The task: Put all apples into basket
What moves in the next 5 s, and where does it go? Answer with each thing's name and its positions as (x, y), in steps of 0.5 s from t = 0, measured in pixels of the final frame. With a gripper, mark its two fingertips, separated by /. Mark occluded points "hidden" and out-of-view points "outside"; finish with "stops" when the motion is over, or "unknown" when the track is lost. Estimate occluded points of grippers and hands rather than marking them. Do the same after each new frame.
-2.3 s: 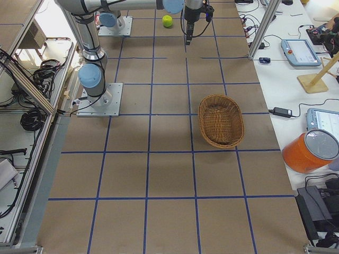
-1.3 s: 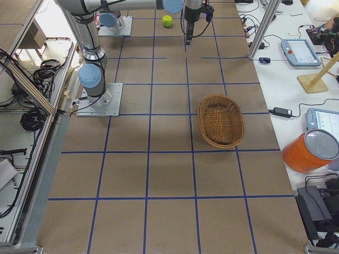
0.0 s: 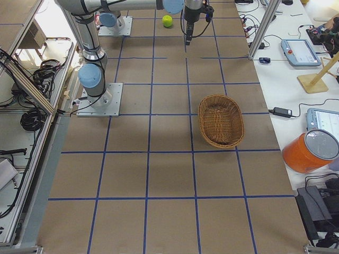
green apple: (167, 21) (167, 21) (167, 21) (167, 21) (167, 21) (168, 21) (168, 21) (169, 23) (175, 34) (180, 45) (181, 49)
robot's left gripper: outside outside outside (170, 0)/(169, 6) (169, 8)/(168, 14) (169, 15)/(168, 21) (169, 18)/(168, 24) (172, 18)/(172, 24) (179, 23)/(182, 28) (181, 40)/(185, 45) (182, 45)/(187, 51)
robot's right gripper: (188, 35)/(187, 45) (188, 35)/(187, 45) (188, 35)/(187, 45) (188, 35)/(187, 45) (188, 35)/(187, 45) (188, 35)/(187, 45) (188, 35)/(187, 45) (188, 35)/(187, 45) (189, 36)/(188, 46) (191, 41)/(190, 52) (197, 47)/(195, 57)

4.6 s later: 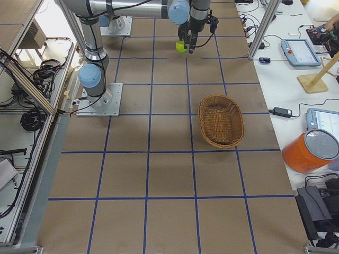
green apple: (181, 47) (181, 50) (182, 53) (182, 54) (182, 54) (182, 54) (186, 60) (191, 67) (196, 74) (205, 99) (215, 125)
dark red apple: hidden hidden hidden hidden hidden (172, 6) (173, 6) (175, 6) (176, 6) (178, 20) (179, 35)
robot's left gripper: (181, 42)/(185, 47) (182, 44)/(187, 50) (186, 26)/(190, 32) (184, 4)/(183, 11) outside outside/(172, 3) (172, 4)/(171, 9) (173, 5)/(172, 10) (178, 5)/(177, 10) (180, 14)/(181, 19) (179, 32)/(182, 37)
robot's right gripper: (192, 42)/(190, 53) (197, 47)/(196, 57) (197, 46)/(197, 56) (192, 40)/(191, 49) (187, 42)/(186, 50) (183, 48)/(183, 56) (184, 51)/(183, 59) (189, 49)/(187, 57) (200, 72)/(198, 80) (215, 110)/(216, 120) (220, 128)/(222, 138)

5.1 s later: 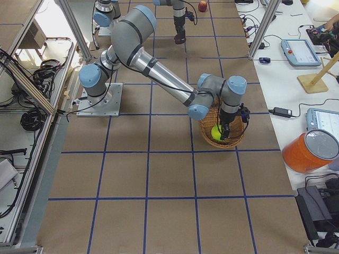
dark red apple: (180, 39) (181, 47) (184, 54) (185, 58) (184, 57) (184, 56) (184, 57) (184, 57) (187, 58) (191, 59) (197, 66)
robot's left gripper: (179, 37)/(182, 42) (180, 47)/(182, 51) (183, 45)/(187, 51) (192, 30)/(195, 36) (201, 10)/(202, 15) outside/(207, 2) outside/(207, 1) (204, 1)/(203, 6) (202, 4)/(202, 9) (201, 4)/(200, 8) (196, 7)/(197, 11)
robot's right gripper: (221, 129)/(222, 139) (221, 126)/(222, 138) (213, 100)/(215, 112) (202, 66)/(204, 78) (195, 44)/(198, 55) (193, 39)/(196, 49) (189, 45)/(192, 54) (185, 50)/(189, 58) (183, 54)/(186, 62) (188, 52)/(191, 59) (198, 64)/(200, 72)

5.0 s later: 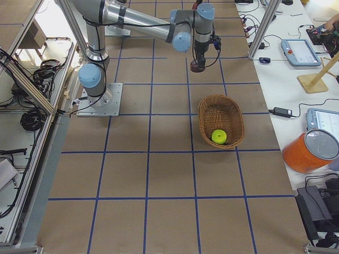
dark red apple: (197, 66) (207, 89) (215, 99) (223, 110) (230, 114) stops
red-yellow apple: (198, 7) (193, 17) (189, 30) (186, 44) (183, 53) (183, 53) (183, 53) (183, 53) (184, 53) (184, 53) (188, 57)
robot's left gripper: (196, 7)/(197, 11) (190, 19)/(192, 24) (183, 41)/(186, 47) (181, 48)/(184, 55) (184, 43)/(188, 50) (181, 22)/(183, 29) (172, 2)/(173, 9) outside outside stops
robot's right gripper: (198, 64)/(200, 72) (209, 91)/(212, 99) (218, 107)/(221, 116) (220, 110)/(224, 121) (216, 97)/(220, 108) (208, 67)/(211, 78) (197, 48)/(196, 58) (188, 43)/(186, 53) (185, 44)/(182, 54) (185, 47)/(183, 56) (189, 49)/(187, 57)

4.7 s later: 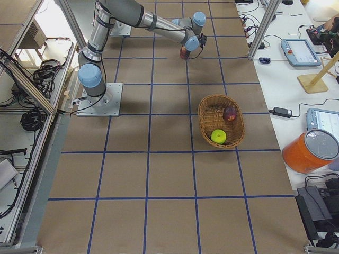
red-yellow apple: (184, 53) (191, 60) (197, 66) (204, 75) (208, 94) (213, 114) (216, 119) (219, 122) stops
robot's right gripper: (187, 47)/(185, 57) (191, 48)/(190, 55) (199, 51)/(198, 59) (205, 72)/(207, 80) (213, 100)/(216, 110) (214, 110)/(218, 120) (213, 108)/(218, 120) (208, 86)/(210, 98) (195, 53)/(195, 63) (180, 39)/(179, 50) (178, 37)/(177, 48)

